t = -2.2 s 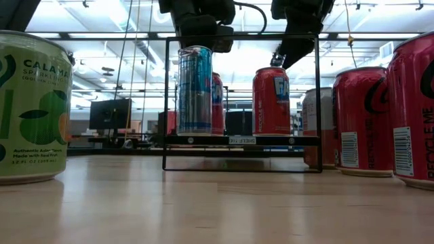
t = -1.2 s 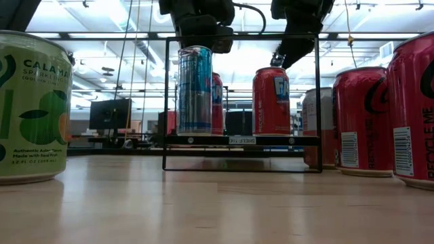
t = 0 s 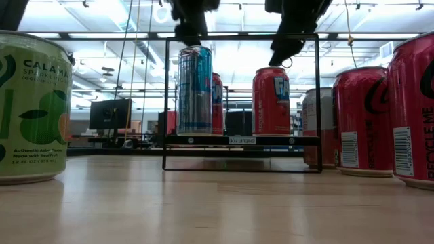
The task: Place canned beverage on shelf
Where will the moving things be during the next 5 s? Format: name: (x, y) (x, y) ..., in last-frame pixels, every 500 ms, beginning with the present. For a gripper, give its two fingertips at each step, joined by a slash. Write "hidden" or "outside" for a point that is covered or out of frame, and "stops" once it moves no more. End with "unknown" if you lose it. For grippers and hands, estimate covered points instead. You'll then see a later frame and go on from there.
robot's left gripper: (201, 56)/(205, 37) (201, 38)/(206, 22) (203, 47)/(208, 31) (192, 36)/(200, 19) (188, 33)/(196, 16) (188, 33)/(196, 16) (188, 33)/(196, 16) (188, 34)/(196, 16) (190, 32)/(198, 15) stops
robot's right gripper: (272, 51)/(271, 67) (267, 64)/(267, 77) (268, 69)/(268, 81) (265, 64)/(265, 77) (269, 59)/(265, 73) (277, 82)/(272, 94) (274, 84)/(268, 94) (268, 80)/(263, 91) (267, 86)/(261, 95) (265, 84)/(257, 92) (266, 82)/(256, 90)

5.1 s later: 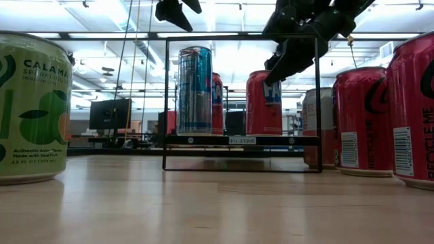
red Coca-Cola can: (365, 121) (365, 121) (365, 121) (365, 121) (365, 121) (365, 121) (365, 121) (365, 121) (367, 118) (372, 110) (377, 102)
robot's right gripper: (266, 82)/(256, 91) (263, 72)/(254, 83) (276, 56)/(269, 71) (309, 51)/(297, 72) (350, 30)/(320, 63) (366, 27)/(323, 58) (375, 44)/(336, 69) (370, 62)/(334, 81) (376, 94)/(342, 107) (373, 104)/(343, 115) (387, 89)/(358, 102)

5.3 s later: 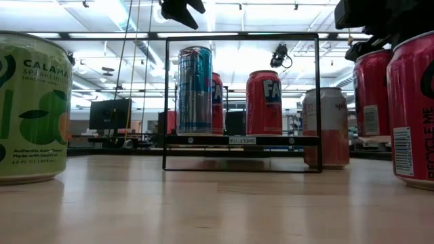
red Coca-Cola can: (380, 97) (353, 101) (327, 106) (295, 99) (275, 97) hidden hidden hidden hidden hidden hidden
robot's left gripper: (197, 29)/(204, 13) (199, 27)/(207, 10) (200, 26)/(208, 5) (200, 25)/(208, 2) (194, 30)/(202, 7) (180, 37)/(186, 15) (179, 38)/(185, 15) (180, 37)/(186, 15) (180, 37)/(186, 15) (179, 37)/(186, 15) (184, 35)/(190, 12)
robot's right gripper: (390, 81)/(364, 93) (357, 98)/(347, 101) (325, 96)/(321, 99) (294, 89)/(291, 94) (269, 85)/(264, 91) (264, 93)/(258, 99) (263, 97)/(256, 103) (264, 94)/(255, 102) (266, 96)/(258, 103) (277, 98)/(269, 105) (295, 74)/(288, 84)

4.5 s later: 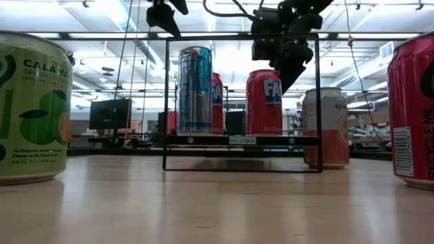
red Coca-Cola can: (422, 111) (422, 111) (422, 111) (422, 111) (422, 111) (422, 111) (422, 111) (422, 111) (422, 111) (421, 108) (416, 74)
robot's left gripper: (179, 37)/(186, 15) (184, 35)/(190, 12) (201, 24)/(206, 2) (208, 21)/outside (207, 24)/(211, 8) (206, 25)/(210, 8) (205, 25)/(211, 8) (204, 27)/(208, 9) (204, 25)/(207, 5) stops
robot's right gripper: (277, 98)/(269, 105) (295, 74)/(288, 84) (321, 32)/(306, 57) (361, 21)/(340, 54) outside/(362, 30) outside/(397, 53) (433, 21)/(416, 65) (421, 33)/(404, 66) outside/(421, 106) outside/(409, 120) outside/(403, 84)

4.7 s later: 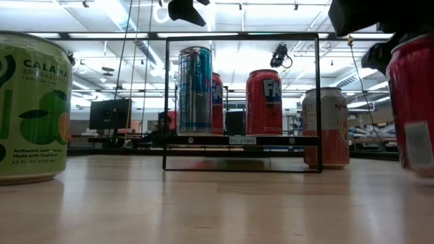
red Coca-Cola can: (421, 106) (405, 67) (358, 81) (314, 91) (279, 91) (244, 89) (230, 87) (221, 97) (223, 106) (221, 109) (221, 110)
robot's left gripper: (204, 25)/(208, 5) (204, 26)/(208, 4) (203, 26)/(210, 3) (203, 33)/(212, 7) (202, 33)/(212, 7) (175, 32)/(182, 8) (157, 18)/outside (156, 16)/outside (154, 14)/outside stops
robot's right gripper: outside/(412, 114) (426, 49)/(391, 71) (355, 83)/(344, 84) (312, 89)/(309, 88) (275, 93)/(274, 93) (242, 87)/(243, 89) (223, 77)/(222, 83) (216, 95)/(218, 100) (220, 100)/(222, 105) (216, 105)/(218, 109) (216, 104)/(218, 110)

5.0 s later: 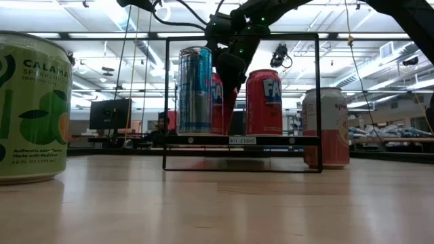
robot's right gripper: (216, 104)/(218, 110) (217, 104)/(219, 110) (218, 104)/(220, 110) (221, 97)/(223, 104) (234, 81)/(235, 91) (249, 73)/(250, 83) (259, 76)/(261, 86) (261, 89)/(263, 98) (260, 96)/(257, 102) (261, 96)/(258, 103) (269, 97)/(264, 105)

